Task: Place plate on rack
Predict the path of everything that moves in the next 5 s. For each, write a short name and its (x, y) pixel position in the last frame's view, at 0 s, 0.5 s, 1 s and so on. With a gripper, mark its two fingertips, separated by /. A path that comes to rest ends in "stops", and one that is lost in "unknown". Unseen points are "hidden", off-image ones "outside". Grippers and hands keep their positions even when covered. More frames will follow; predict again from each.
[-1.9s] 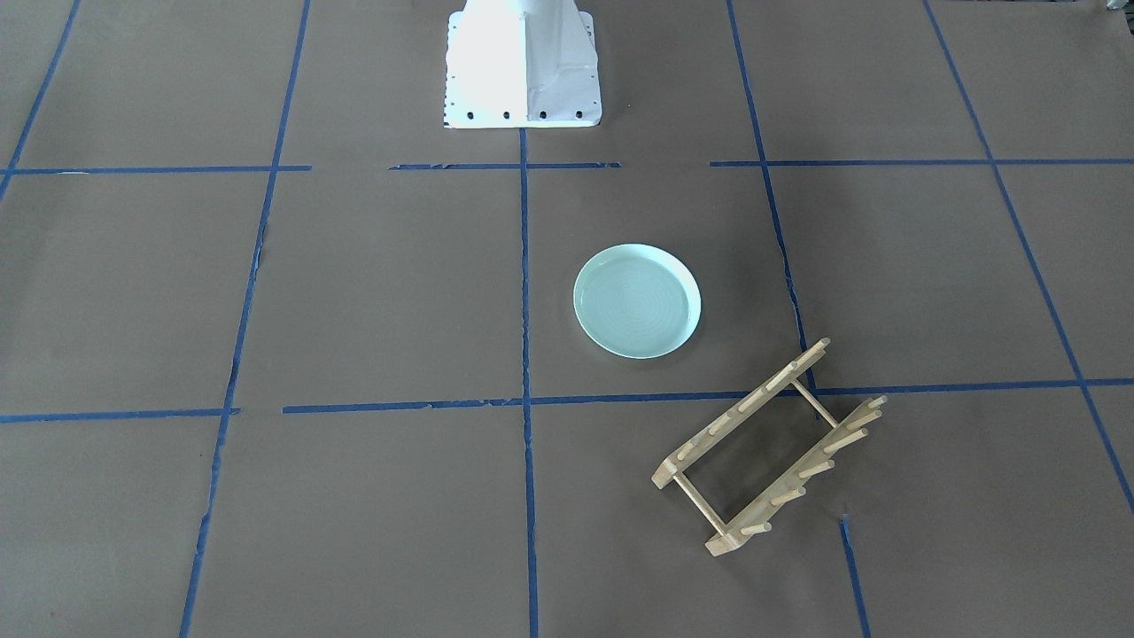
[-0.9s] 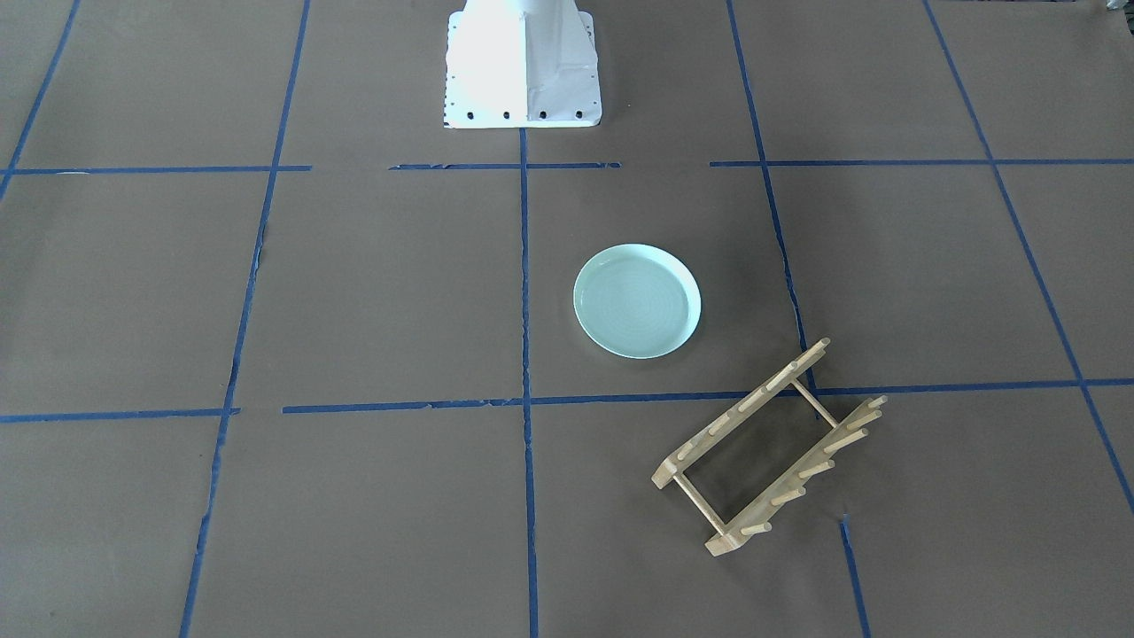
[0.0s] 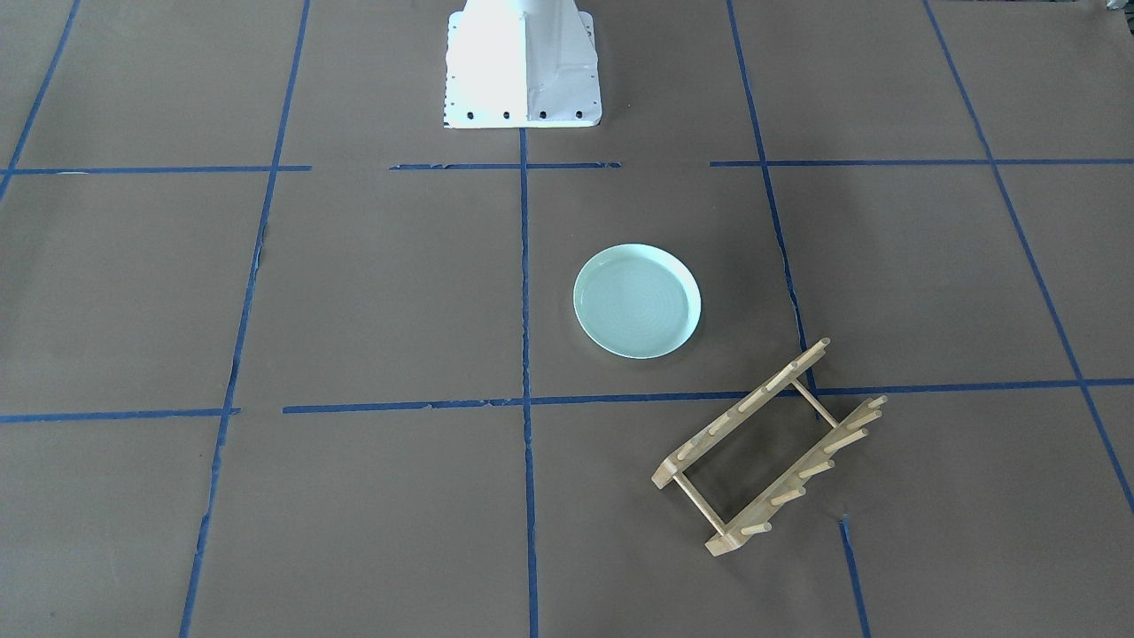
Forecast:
light mint-green plate: (636, 301) (636, 301) (636, 301) (636, 301) (636, 301) (636, 301) (636, 301) (635, 303) (634, 305) (691, 345) (753, 388)
robot's left gripper: outside (1059, 240)/(992, 238) (792, 242)/(729, 252) (657, 256)/(598, 271) (610, 296)/(551, 310) (614, 318)/(558, 332) (606, 320)/(561, 331) (584, 324)/(577, 326) (576, 310)/(574, 310) (596, 288)/(594, 289) (702, 331)/(701, 331)

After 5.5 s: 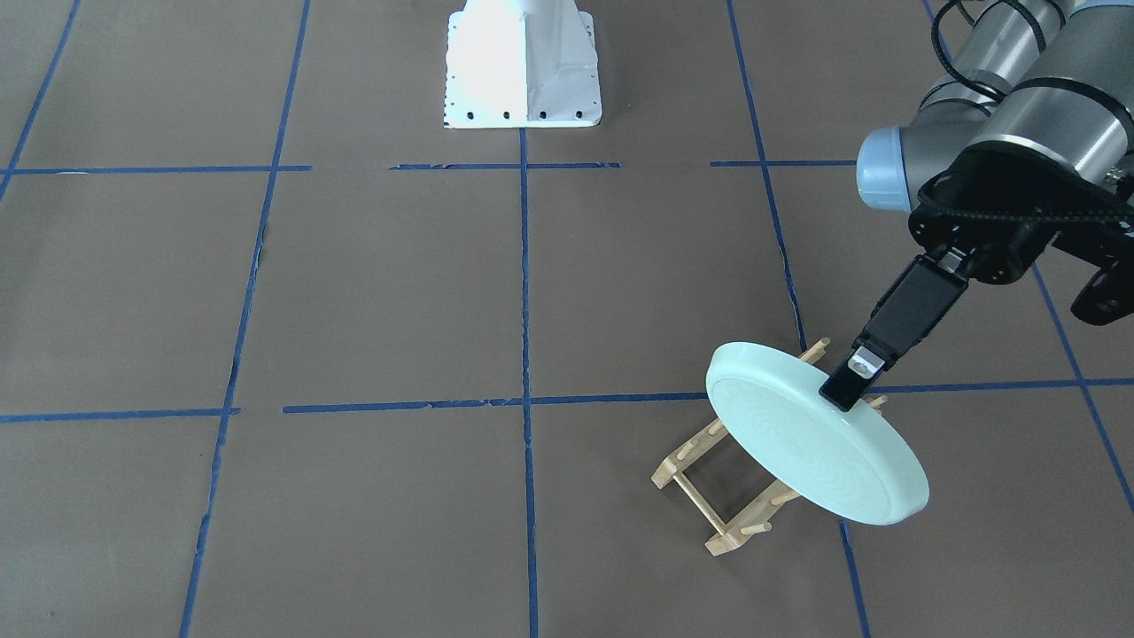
light mint-green plate: (817, 432) (804, 436) (792, 439) (781, 445) (775, 457) (764, 464) (749, 463) (746, 464) stops
robot's left gripper: (830, 403)/(830, 403) (822, 394)/(822, 394) (802, 412)/(802, 412) (789, 429)/(789, 429) (777, 446)/(776, 446) (761, 453)/(761, 453) (743, 453)/(743, 453) (737, 451)/(737, 451) (740, 451)/(735, 451) (783, 443)/(765, 438) (890, 418)/(840, 411)

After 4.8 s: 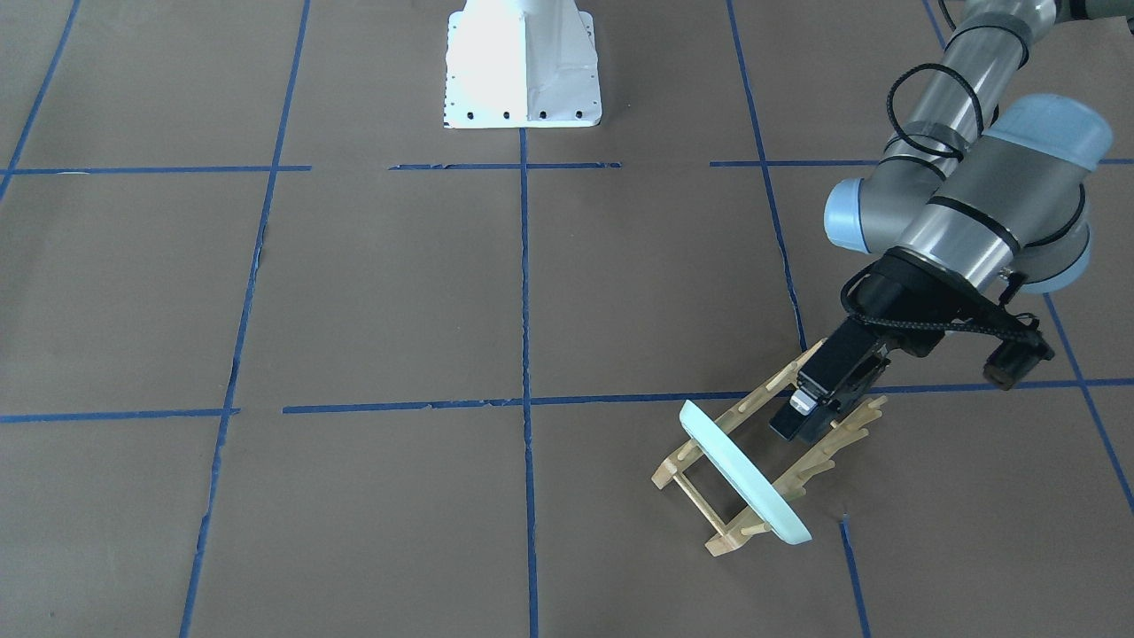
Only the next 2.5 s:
robot's left gripper: (846, 427)/(806, 420) (992, 388)/(929, 380) outside/(1078, 303) outside outside outside

